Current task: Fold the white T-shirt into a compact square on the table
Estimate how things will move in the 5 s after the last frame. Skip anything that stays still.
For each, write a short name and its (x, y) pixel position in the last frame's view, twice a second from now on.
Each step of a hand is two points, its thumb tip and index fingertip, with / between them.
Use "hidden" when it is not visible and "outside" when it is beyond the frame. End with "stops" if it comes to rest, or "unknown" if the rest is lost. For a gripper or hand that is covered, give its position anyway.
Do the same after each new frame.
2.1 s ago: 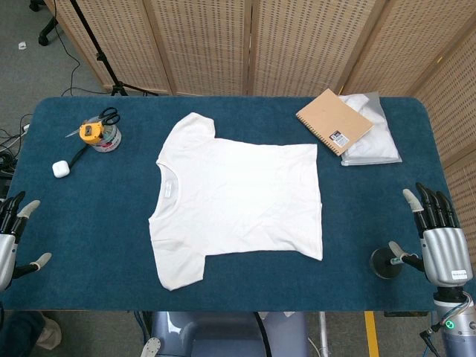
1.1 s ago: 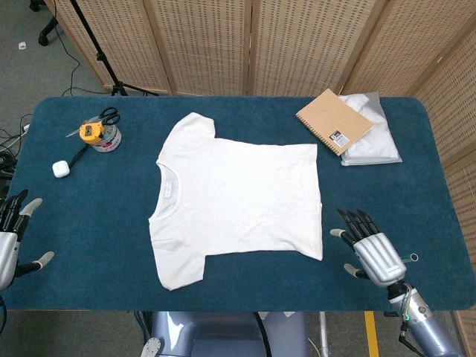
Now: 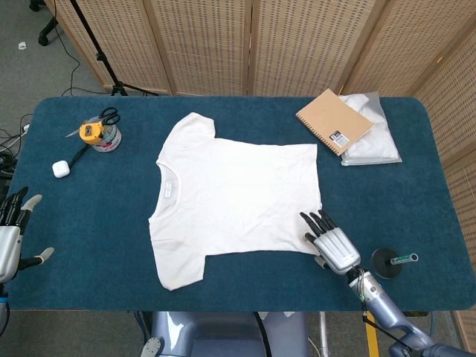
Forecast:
white T-shirt: (228, 199) (228, 199) (228, 199) (228, 199) (228, 199) (228, 199) (228, 199) (228, 199) (226, 201) (221, 218) (216, 239)
left robot hand: (52, 249)/(40, 196) (67, 254)/(62, 202) (114, 272)/(132, 237) (149, 284)/(162, 268) (160, 289)/(172, 276) (166, 289)/(172, 281) (166, 287)/(169, 282) (163, 286)/(165, 282) (155, 287)/(157, 283) (136, 305)/(139, 301) (125, 332)/(128, 327)
right robot hand: (316, 257)/(306, 238) (313, 251)/(305, 238) (313, 250)/(305, 238) (314, 249)/(306, 238) (315, 247)/(308, 237) (316, 245)/(310, 237) (316, 245)/(310, 237) (316, 245)/(310, 237) (313, 251)/(308, 243) (309, 272)/(303, 266) (305, 295)/(298, 290)

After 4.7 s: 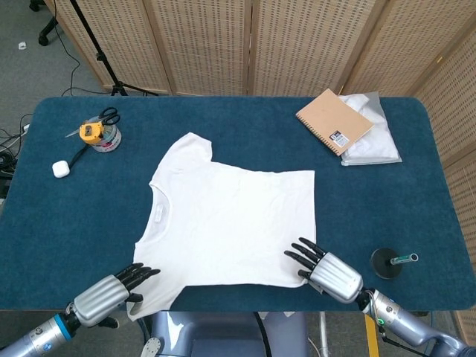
white T-shirt: (219, 228) (214, 246) (214, 245) (219, 227) (223, 214) (225, 210) (225, 209) (224, 207) stops
left robot hand: (128, 316)/(132, 312) (123, 343)/(126, 338) (127, 321)/(130, 315) (136, 259)/(139, 253) (144, 215)/(147, 210) (151, 203)/(154, 197) (154, 195)/(157, 190) (153, 180)/(156, 175) (155, 170)/(162, 153) (158, 160)/(168, 132) (157, 156)/(167, 129)
right robot hand: (308, 282)/(301, 277) (303, 303)/(296, 299) (305, 289)/(297, 283) (309, 238)/(303, 231) (312, 202)/(307, 194) (315, 196)/(310, 188) (319, 213)/(309, 176) (350, 225)/(345, 177) (359, 225)/(357, 176) stops

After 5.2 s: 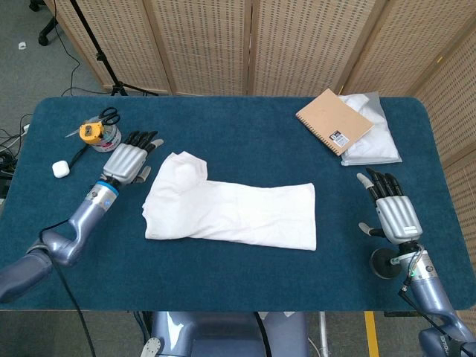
white T-shirt: (224, 205) (224, 205) (224, 205) (224, 205) (224, 206) (224, 207) (224, 207) (192, 206) (140, 204) (140, 205) (166, 206)
left robot hand: (149, 168)/(162, 141) (129, 213)/(150, 183) (138, 216)/(158, 191) (146, 210)/(163, 192) (148, 210)/(161, 195) (150, 208)/(157, 199) (151, 205)/(157, 197) (111, 199)/(116, 190) (57, 202)/(59, 184) (87, 196)/(93, 178) (152, 194)/(161, 179)

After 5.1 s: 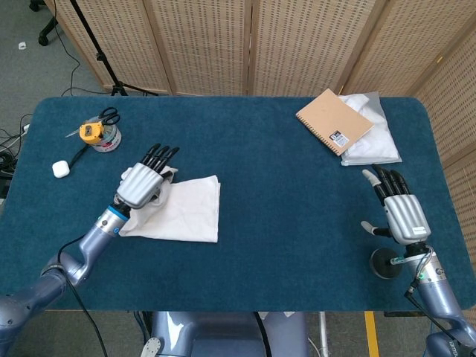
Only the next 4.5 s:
left robot hand: (161, 193)/(170, 180) (189, 206)/(199, 193) (200, 207)/(213, 190) (200, 198)/(217, 166) (165, 185)/(179, 150) (152, 184)/(163, 148) (169, 182)/(181, 149) (173, 178)/(185, 145) (177, 176)/(189, 143) (189, 183)/(202, 151)

